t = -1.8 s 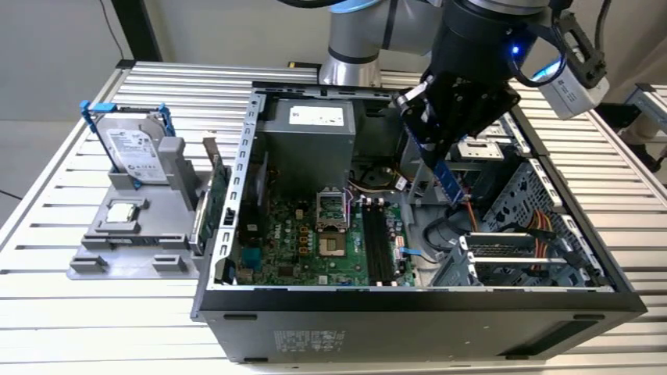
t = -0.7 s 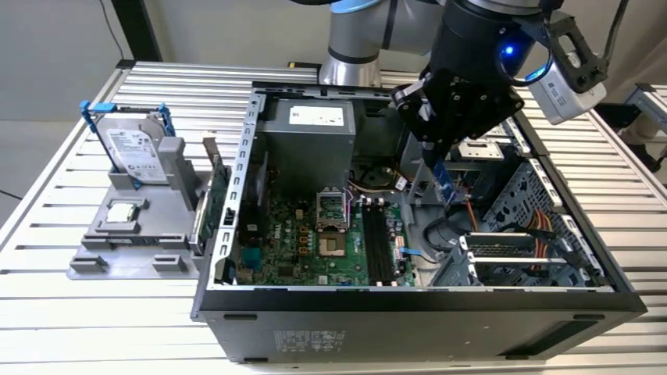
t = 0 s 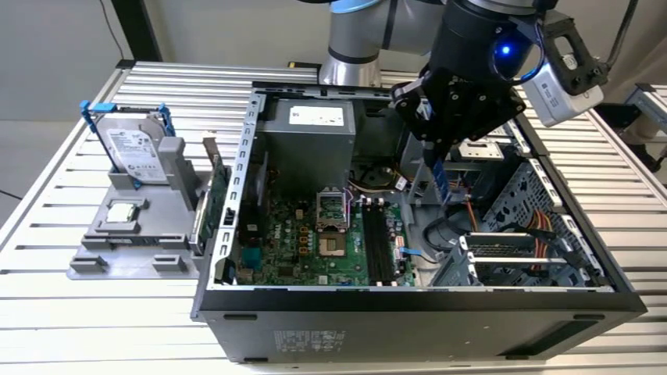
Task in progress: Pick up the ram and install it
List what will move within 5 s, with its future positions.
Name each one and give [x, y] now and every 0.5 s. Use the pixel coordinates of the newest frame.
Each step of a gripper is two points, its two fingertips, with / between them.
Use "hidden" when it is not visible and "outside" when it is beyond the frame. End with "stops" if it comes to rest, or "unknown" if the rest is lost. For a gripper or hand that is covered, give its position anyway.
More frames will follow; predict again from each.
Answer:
blue RAM stick: [436, 169] [436, 169] [436, 169] [436, 171] [435, 171] [435, 172] [435, 173] [434, 175] [432, 179] [430, 182] [429, 184]
gripper: [432, 161]/[432, 161] [432, 161]/[432, 161] [432, 162]/[432, 162] [431, 163]/[431, 163] [431, 163]/[431, 163] [431, 164]/[431, 164] [431, 164]/[431, 164] [430, 166]/[430, 166] [428, 170]/[428, 170] stops

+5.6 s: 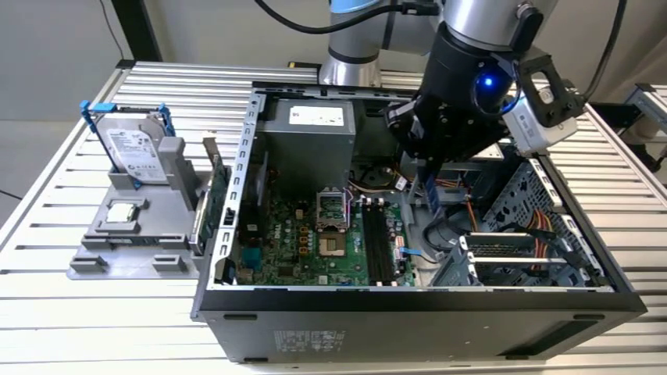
blue RAM stick: [427, 186] [426, 188] [425, 190] [424, 192] [423, 194] [422, 196] [421, 197] [420, 199] [419, 201] stops
gripper: [426, 177]/[426, 177] [424, 179]/[424, 179] [424, 180]/[424, 180] [423, 181]/[423, 181] [422, 184]/[422, 184] [420, 187]/[420, 187] [420, 188]/[420, 188] [418, 191]/[418, 191] [418, 193]/[418, 193] [416, 195]/[416, 195] [415, 197]/[415, 197]

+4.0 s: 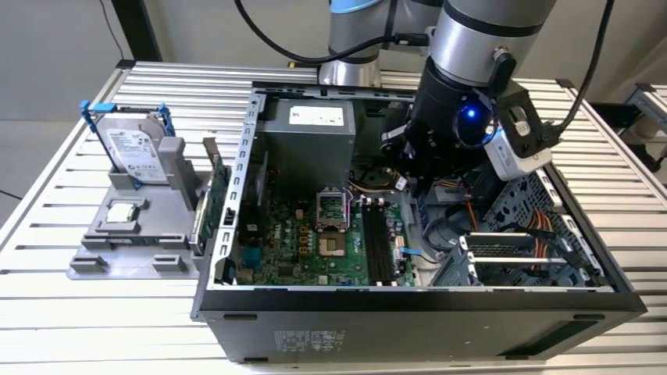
blue RAM stick: [419, 201] [418, 203] [417, 206] [415, 208] [414, 210] [412, 212] stops
gripper: [418, 193]/[418, 193] [416, 195]/[416, 195] [415, 197]/[415, 197] [413, 200]/[413, 200] [412, 202]/[412, 202] [410, 205]/[410, 205] stops

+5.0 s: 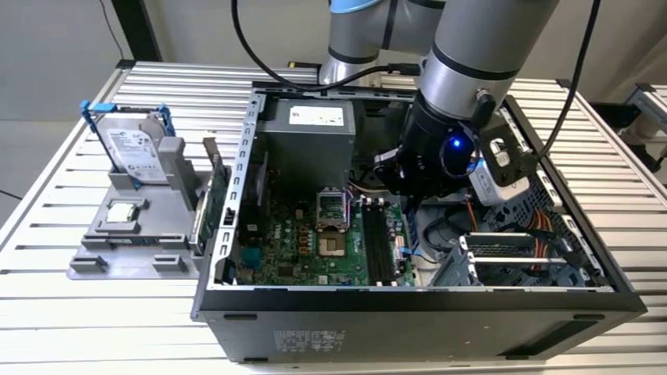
blue RAM stick: [410, 217] [409, 217] [409, 217] [409, 217] [409, 218] [408, 218] [408, 219] [405, 221] [403, 222] [401, 225] [400, 228]
gripper: [408, 209]/[408, 209] [408, 210]/[408, 210] [408, 210]/[408, 210] [408, 210]/[408, 210] [408, 210]/[408, 210] [407, 211]/[407, 211] [406, 212]/[406, 212] [404, 214]/[404, 214] [402, 216]/[402, 216] [401, 220]/[401, 220] [400, 224]/[400, 224]

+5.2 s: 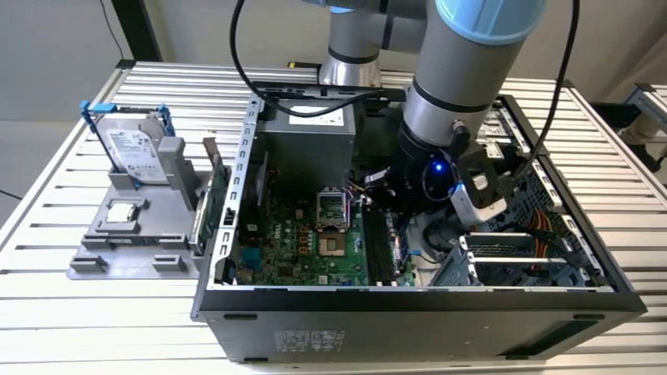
blue RAM stick: [399, 229] [397, 231] [395, 232] [394, 234] [393, 237] stops
gripper: [399, 225]/[399, 225] [397, 226]/[397, 226] [395, 228]/[395, 228] [393, 230]/[393, 230] stops

